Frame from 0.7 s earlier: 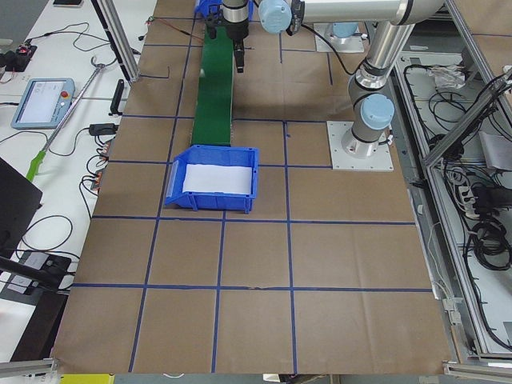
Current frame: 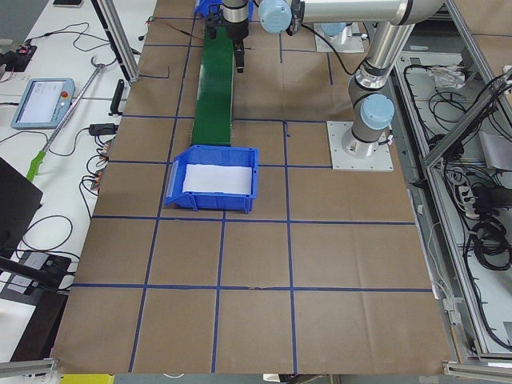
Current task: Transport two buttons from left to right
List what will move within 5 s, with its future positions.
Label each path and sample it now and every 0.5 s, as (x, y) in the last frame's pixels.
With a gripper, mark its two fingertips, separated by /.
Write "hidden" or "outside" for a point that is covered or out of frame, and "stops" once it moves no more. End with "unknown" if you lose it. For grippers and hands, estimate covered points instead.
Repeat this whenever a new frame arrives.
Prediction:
robot's right gripper: outside outside outside (221, 1)/outside outside outside outside outside outside stops

